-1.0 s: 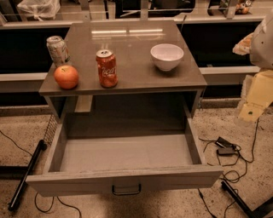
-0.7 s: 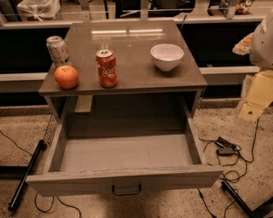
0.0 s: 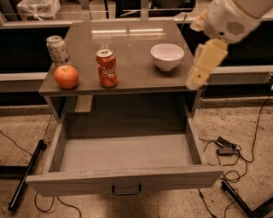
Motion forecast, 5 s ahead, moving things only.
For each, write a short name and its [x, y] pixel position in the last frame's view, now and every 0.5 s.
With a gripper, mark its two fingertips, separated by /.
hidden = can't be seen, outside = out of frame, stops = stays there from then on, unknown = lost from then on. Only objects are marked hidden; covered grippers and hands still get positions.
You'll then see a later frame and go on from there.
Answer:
red Coca-Cola can: [107, 69] [107, 69] [107, 69] [107, 69] [107, 69] [107, 69] [107, 69] [113, 64] [119, 58] [129, 64] [130, 76]
robot gripper: [192, 86]/[192, 27] [154, 63]/[163, 16] [127, 51]/[142, 20] [113, 56]/[126, 31] [101, 61]/[112, 40] [99, 64]/[109, 46] [99, 65]/[105, 53] [107, 62]/[113, 48] [116, 59]/[121, 43] [127, 68]/[131, 47] [129, 80]/[132, 59]

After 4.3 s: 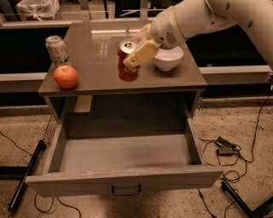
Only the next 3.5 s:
red Coca-Cola can: [128, 60] [130, 72] [131, 83] [133, 96] [135, 112] [137, 125] [139, 133] [139, 134]
robot gripper: [127, 64]/[131, 43] [128, 76]/[131, 55] [130, 88]/[132, 68] [131, 101]/[133, 82] [133, 117]/[133, 100] [135, 130]/[134, 114] [138, 138]/[137, 121] [138, 138]/[137, 122]

